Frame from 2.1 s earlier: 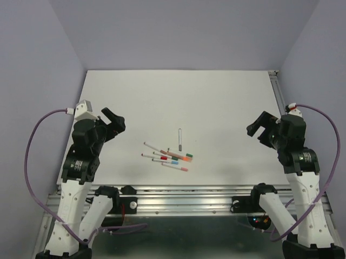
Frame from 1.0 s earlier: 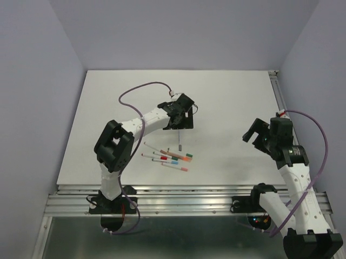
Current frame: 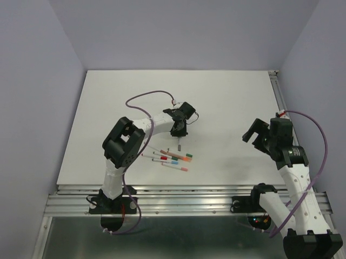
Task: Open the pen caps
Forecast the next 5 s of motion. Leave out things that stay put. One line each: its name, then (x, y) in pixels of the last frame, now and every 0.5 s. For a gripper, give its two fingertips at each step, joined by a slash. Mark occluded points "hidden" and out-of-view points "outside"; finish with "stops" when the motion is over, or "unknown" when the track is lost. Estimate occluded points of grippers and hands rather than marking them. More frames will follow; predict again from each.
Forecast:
white pen with grey tip: (180, 139) (185, 126) (189, 113) (191, 109) (190, 109) (189, 109) (172, 103) (130, 93) (133, 109) (137, 116) (139, 117)
grey pen cap: (179, 148) (186, 136) (192, 123) (195, 119) (194, 119) (193, 119) (195, 126) (201, 144) hidden hidden (223, 144)
robot's left gripper: (179, 136)/(181, 136) (184, 130)/(184, 130) (190, 101)/(190, 101) (189, 106)/(189, 106) (189, 105)/(189, 105) (187, 110)/(192, 106) (187, 107)/(187, 107) (127, 86)/(127, 86) (133, 110)/(134, 110) (134, 115)/(139, 114) (132, 115)/(143, 113)
robot's right gripper: (244, 136)/(262, 145) (233, 135)/(249, 141) (211, 131)/(221, 129) (187, 125)/(197, 123) (191, 123)/(191, 123) (190, 123)/(191, 123) (189, 124)/(190, 124) (201, 148)/(202, 148) (222, 140)/(223, 140) (222, 139)/(226, 140) (217, 141)/(233, 144)

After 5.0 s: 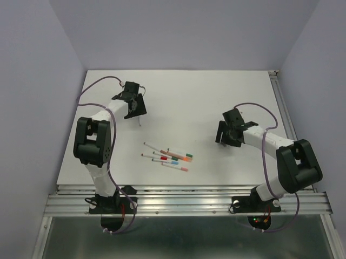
white pen with pink tip: (174, 167) (174, 167) (174, 167) (174, 167) (174, 167) (173, 167) (172, 168) (171, 169) (176, 160) (182, 150) (188, 140)
pink pen cap: (184, 169) (184, 169) (184, 169) (184, 169) (184, 170) (183, 171) (181, 174) (180, 176) (184, 168) (190, 158) (195, 148)
robot's left gripper: (132, 116)/(143, 113) (133, 111)/(149, 105) (157, 164)/(173, 155) (169, 170)/(181, 159) (172, 173)/(182, 164) (171, 175)/(179, 168) (170, 176)/(176, 170) (174, 175)/(175, 174) (173, 175)/(175, 173) (184, 149)/(186, 148) (191, 144)/(193, 143)
robot's right gripper: (218, 141)/(231, 144) (198, 144)/(215, 139) (202, 142)/(221, 140) (216, 142)/(236, 144) (218, 142)/(238, 145) (218, 142)/(238, 145) (219, 142)/(239, 146) (221, 142)/(241, 146) (216, 145)/(235, 145) (198, 161)/(209, 151) (189, 157)/(198, 148)

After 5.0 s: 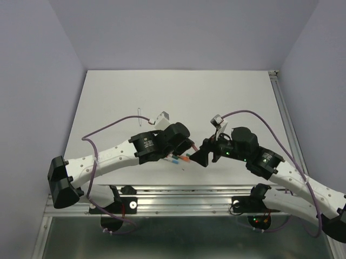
white pen with pink tip: (188, 140) (188, 139) hidden (185, 134) (175, 123) hidden hidden (128, 120) (127, 122) (126, 122) hidden
pink pen cap: (195, 148) (196, 147) hidden (198, 148) (202, 155) (207, 158) hidden hidden (219, 153) stops
robot's left gripper: (191, 144)/(193, 143) (193, 144)/(194, 142) (194, 143)/(196, 141) (193, 142)/(195, 140) (169, 120)/(170, 118) (149, 118)/(151, 117) (131, 127)/(133, 126) (130, 126)/(132, 125) (127, 126)/(136, 124) (123, 125)/(138, 115) (152, 156)/(167, 146)
robot's right gripper: (189, 157)/(198, 148) (190, 149)/(195, 145) (191, 148)/(197, 144) (193, 149)/(194, 148) (198, 162)/(199, 161) (209, 155)/(211, 155) (217, 151)/(219, 151) (217, 151)/(221, 151) (214, 149)/(225, 149) (209, 145)/(226, 145) (214, 146)/(232, 148)

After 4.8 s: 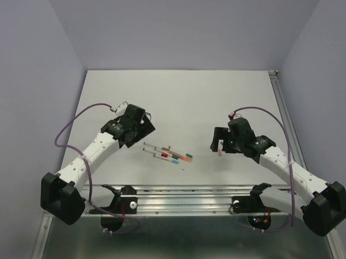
white pen with blue tip: (165, 159) (165, 159) (164, 160) (163, 161) (160, 162) (160, 162) (164, 159) (173, 147) (183, 134) (183, 132) (172, 117)
blue pen cap: (175, 162) (175, 162) (174, 164) (172, 166) (168, 170) (167, 170) (170, 168) (179, 155) (189, 142) (189, 141) (192, 148)
robot's left gripper: (136, 140)/(151, 130) (158, 164)/(171, 154) (160, 165)/(171, 156) (159, 167)/(168, 160) (159, 166)/(164, 162) (161, 164)/(163, 163) (163, 162)/(165, 161) (181, 138)/(183, 136) (184, 134)/(185, 133) (184, 134)/(186, 132) (175, 119)/(177, 118)
robot's right gripper: (212, 146)/(229, 147) (215, 146)/(233, 148) (216, 146)/(234, 148) (216, 146)/(234, 148) (216, 146)/(234, 148) (217, 147)/(235, 149) (204, 152)/(219, 149) (186, 161)/(197, 154) (184, 149)/(191, 146) (186, 146)/(186, 146) (188, 151)/(189, 151)

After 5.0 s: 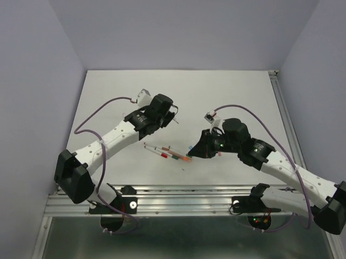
white pen with blue tip: (171, 115) (157, 112) (140, 116) (137, 118) (135, 119) stops
blue pen cap: (192, 148) (195, 153) hidden hidden (214, 152) stops
robot's left gripper: (171, 116)/(172, 115) (156, 111)/(158, 110) (136, 116)/(139, 115) (137, 121)/(139, 121) (132, 119)/(137, 118) (130, 118)/(141, 116) (140, 137)/(156, 129) (140, 160)/(151, 148) (141, 157)/(150, 146) (144, 156)/(151, 148) (146, 155)/(152, 149)
robot's right gripper: (188, 153)/(189, 153) (197, 156)/(198, 156) (211, 152)/(213, 152) (211, 154)/(220, 154) (204, 143)/(222, 142) (210, 140)/(228, 139) (218, 136)/(236, 139) (225, 134)/(244, 138) stops

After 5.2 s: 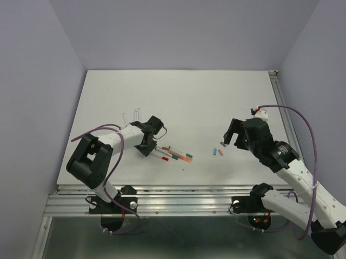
white pen with red tip: (155, 154) (157, 154) (174, 141) (182, 135) (182, 135) (178, 131) (158, 121) (143, 125) (141, 128) (143, 128) (155, 125)
red pen cap: (165, 159) (165, 161) (181, 150) (189, 144) (189, 144) (190, 145) (192, 153) hidden hidden hidden (215, 152)
robot's left gripper: (148, 154)/(150, 151) (150, 153)/(150, 153) (171, 131)/(171, 131) (177, 127)/(177, 127) (177, 127)/(177, 127) (178, 128)/(178, 128) (152, 113)/(152, 113) (141, 116)/(141, 116) (140, 121)/(140, 121) (140, 120)/(140, 120) (138, 118)/(139, 118)
robot's right gripper: (226, 134)/(245, 139) (223, 136)/(242, 139) (195, 152)/(208, 147) (186, 152)/(196, 147) (184, 147)/(190, 144) (185, 147)/(187, 146) (190, 158)/(191, 157) (207, 153)/(209, 153) (209, 151)/(212, 151) (208, 153)/(217, 152) (203, 144)/(220, 142)

